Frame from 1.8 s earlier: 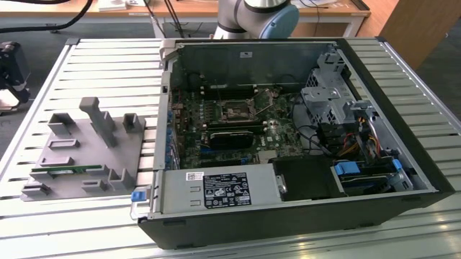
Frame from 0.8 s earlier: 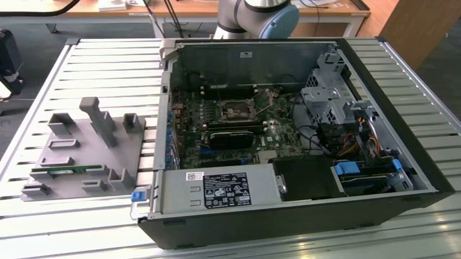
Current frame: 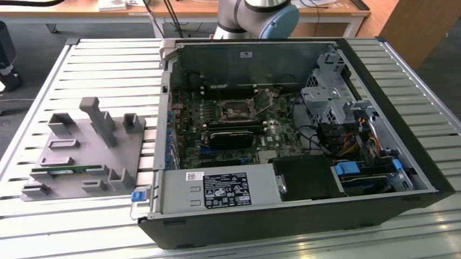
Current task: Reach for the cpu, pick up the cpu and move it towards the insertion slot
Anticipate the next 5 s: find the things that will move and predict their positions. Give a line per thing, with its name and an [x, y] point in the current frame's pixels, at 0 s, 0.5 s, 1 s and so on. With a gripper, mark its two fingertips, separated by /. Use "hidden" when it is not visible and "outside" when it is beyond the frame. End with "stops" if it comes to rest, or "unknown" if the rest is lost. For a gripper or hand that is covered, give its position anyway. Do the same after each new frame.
square silver CPU chip: [0, 87] hidden hidden hidden hidden hidden [0, 68] [0, 66] [0, 63] [3, 62] [7, 61]
black two-finger gripper: [0, 86]/[11, 86] outside outside outside outside [0, 71]/[5, 70] [0, 69]/[11, 67] [0, 65]/[12, 64] [0, 60]/[10, 59] [0, 60]/[17, 59] [0, 60]/[23, 59]

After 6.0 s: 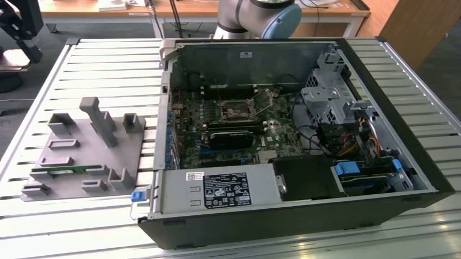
square silver CPU chip: [14, 60] [20, 60] [26, 59] [32, 59] [38, 59] [43, 59] [48, 59] [54, 59] [60, 59] [65, 59] [70, 58]
black two-finger gripper: [0, 60]/[36, 59] [5, 60]/[42, 59] [11, 60]/[48, 59] [16, 60]/[54, 59] [22, 60]/[60, 59] [27, 60]/[65, 59] [32, 60]/[71, 59] [38, 60]/[76, 59] [43, 60]/[80, 59] [48, 60]/[85, 59] [52, 60]/[90, 59]

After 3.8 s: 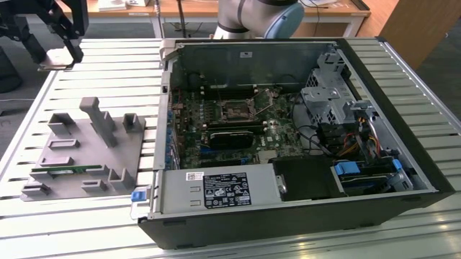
square silver CPU chip: [58, 59] [63, 59] [68, 58] [73, 58] [79, 58] [85, 58] [91, 58] [100, 57] [111, 57] [123, 56] [131, 56]
black two-finger gripper: [41, 60]/[79, 59] [46, 60]/[83, 59] [50, 60]/[88, 59] [56, 60]/[93, 59] [62, 59]/[99, 59] [69, 59]/[105, 58] [75, 59]/[111, 58] [84, 59]/[119, 58] [95, 58]/[130, 57] [107, 58]/[142, 56] [115, 57]/[149, 56]

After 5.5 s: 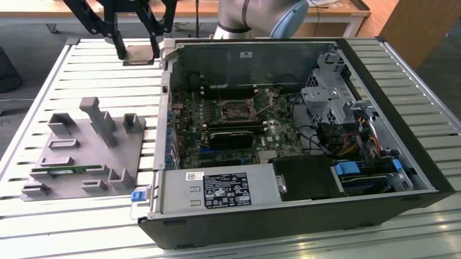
square silver CPU chip: [138, 55] [146, 55] [154, 55] [161, 55] [171, 54] [179, 53] [188, 53] [195, 53] [203, 52] [211, 50] [219, 48]
black two-finger gripper: [122, 57]/[157, 55] [130, 57]/[164, 55] [137, 56]/[171, 55] [145, 56]/[179, 55] [156, 55]/[189, 54] [163, 55]/[196, 54] [172, 55]/[205, 54] [179, 55]/[212, 53] [187, 54]/[220, 52] [196, 52]/[227, 51] [203, 50]/[235, 49]

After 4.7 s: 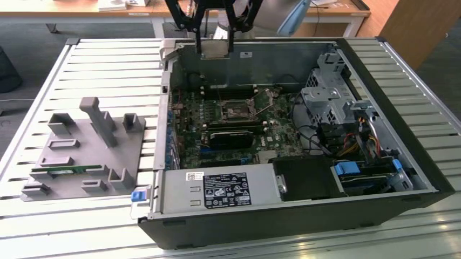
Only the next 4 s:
square silver CPU chip: [215, 50] [222, 47] [230, 45] [236, 42] [238, 40] [240, 37] [241, 36] [244, 36] [247, 37]
black two-finger gripper: [199, 51]/[231, 50] [207, 49]/[238, 48] [214, 47]/[245, 45] [220, 45]/[251, 43] [224, 42]/[254, 41] [226, 39]/[255, 38] [227, 38]/[256, 37] [230, 38]/[258, 38] [233, 39]/[262, 38]

